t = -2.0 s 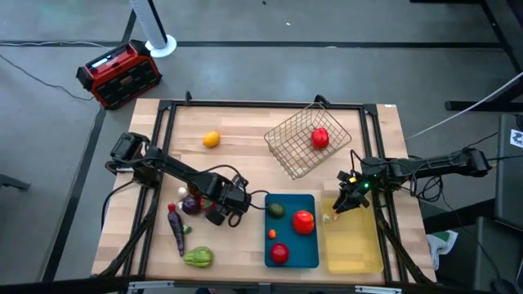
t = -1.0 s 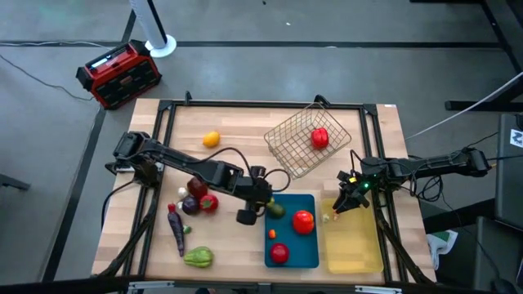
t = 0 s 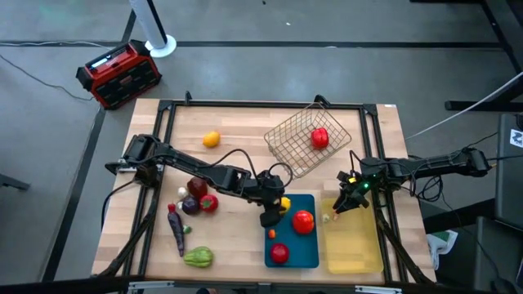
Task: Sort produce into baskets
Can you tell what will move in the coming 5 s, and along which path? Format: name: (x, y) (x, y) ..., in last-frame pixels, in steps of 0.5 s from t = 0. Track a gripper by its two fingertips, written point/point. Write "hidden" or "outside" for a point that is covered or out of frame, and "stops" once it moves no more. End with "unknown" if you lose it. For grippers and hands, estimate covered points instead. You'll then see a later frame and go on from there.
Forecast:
yellow lemon: (283, 205) (291, 206) (295, 207) stops
orange-yellow citrus fruit: (212, 140) hidden (212, 140) (212, 140) (212, 140) (211, 139) (209, 139) (231, 150) (255, 166) (265, 192) (276, 218)
robot's left gripper: (283, 197)/(285, 208) (270, 176)/(272, 191) (236, 136)/(241, 149) (218, 130)/(223, 148) (208, 128)/(213, 146) (207, 126)/(215, 142) (207, 130)/(215, 144) (226, 141)/(232, 150) (260, 167)/(264, 178) (282, 201)/(282, 215) (280, 209)/(280, 226)

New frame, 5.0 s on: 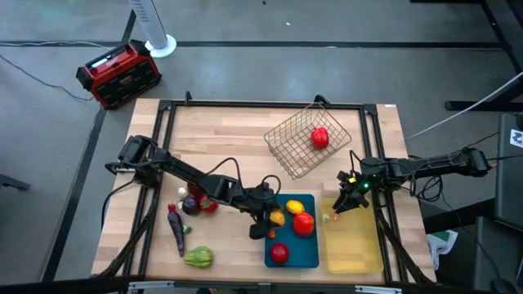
orange-yellow citrus fruit: (276, 218) (278, 232) stops
green chayote: (199, 257) (199, 257) (199, 257) (199, 257) hidden hidden hidden hidden (192, 260) (211, 245) (251, 200)
robot's left gripper: (280, 209)/(280, 226) (279, 214)/(276, 234) (280, 214)/(276, 235) (266, 222)/(262, 245) (221, 250)/(224, 272) (196, 246)/(200, 270) (199, 244)/(201, 267) (200, 244)/(202, 266) (194, 251)/(196, 269) (209, 239)/(213, 256) (268, 196)/(273, 211)
robot's right gripper: (336, 212)/(334, 209) (336, 212)/(334, 209) (336, 212)/(334, 209) (336, 212)/(333, 209) (336, 212)/(334, 209) (336, 212)/(334, 209) (336, 212)/(334, 209) (336, 212)/(333, 209) (337, 209)/(332, 206) (339, 201)/(332, 194) (328, 184)/(324, 174)

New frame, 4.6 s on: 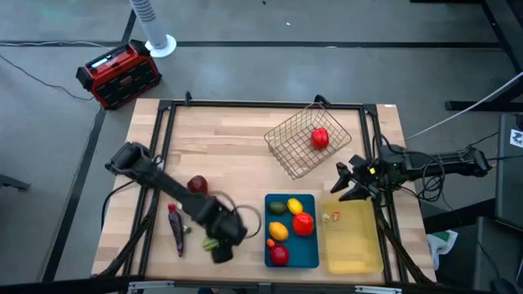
green chayote: (216, 242) (259, 189) (293, 148) (290, 152) (291, 156) (294, 161) stops
robot's left gripper: (219, 233)/(223, 250) (279, 183)/(284, 198) (293, 137)/(301, 149) (290, 125)/(299, 141) (274, 129)/(280, 149) (218, 153)/(225, 172) (213, 177)/(215, 198) (210, 189)/(210, 210) (211, 194)/(210, 215) (212, 197)/(212, 215) (239, 198)/(242, 214)
robot's right gripper: (339, 199)/(331, 192) (326, 179)/(323, 168) (323, 158)/(324, 148) stops

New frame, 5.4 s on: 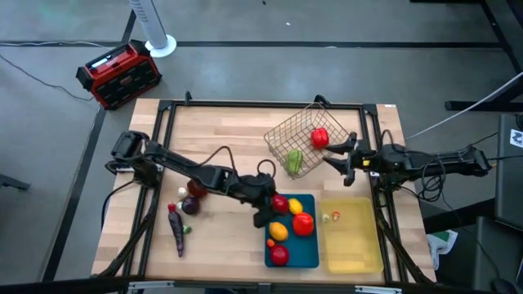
red tomato with green stem: (279, 204) (278, 209) (277, 217) (282, 218) stops
long purple eggplant: (177, 232) (177, 232) (177, 232) (177, 232) (177, 232) (177, 232) hidden (177, 232) (177, 233) (176, 233) (192, 214)
robot's left gripper: (281, 198)/(283, 214) (283, 204)/(285, 220) (277, 211)/(278, 229) (275, 213)/(274, 231) (236, 216)/(242, 232) (191, 233)/(207, 243) (176, 230)/(193, 234) (166, 222)/(183, 224) (168, 221)/(185, 223) (172, 219)/(182, 221) (179, 217)/(189, 218)
robot's right gripper: (323, 157)/(324, 147) (301, 161)/(302, 150) (270, 166)/(272, 155) (265, 167)/(267, 156) (266, 170)/(267, 159) stops

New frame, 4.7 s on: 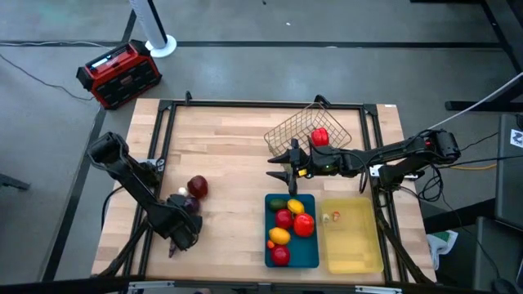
long purple eggplant: (176, 234) (203, 202) (230, 170) (243, 165) (256, 159) (259, 160) (260, 163) stops
robot's left gripper: (173, 220)/(183, 222) (195, 204)/(204, 204) (225, 160)/(233, 163) (240, 147)/(248, 150) (254, 148)/(261, 149) (255, 150)/(262, 153) (255, 152)/(262, 155) (255, 151)/(262, 153) (255, 151)/(263, 154) (262, 153)/(269, 158) (262, 153)/(269, 157)
robot's right gripper: (266, 172)/(268, 161) (266, 172)/(268, 161) (266, 175)/(268, 166) (266, 175)/(268, 166) (265, 175)/(267, 166) (266, 176)/(268, 167) (266, 178)/(268, 169) stops

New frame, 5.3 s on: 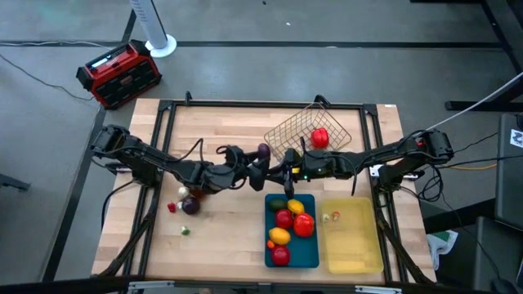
long purple eggplant: (262, 164) (263, 158) (270, 140) (283, 127) (290, 127) (291, 132) (291, 139) (296, 147) stops
robot's left gripper: (262, 153)/(270, 158) (262, 153)/(272, 162) (252, 148)/(262, 159) (248, 154)/(258, 165) (241, 167)/(250, 179) (216, 197)/(224, 209) (192, 199)/(199, 212) (185, 199)/(192, 213) (188, 201)/(194, 214) (189, 206)/(196, 218) (186, 212)/(195, 223)
robot's right gripper: (264, 175)/(265, 172) (264, 172)/(265, 169) (271, 151)/(272, 148) (285, 135)/(287, 132) (295, 140)/(297, 137) stops

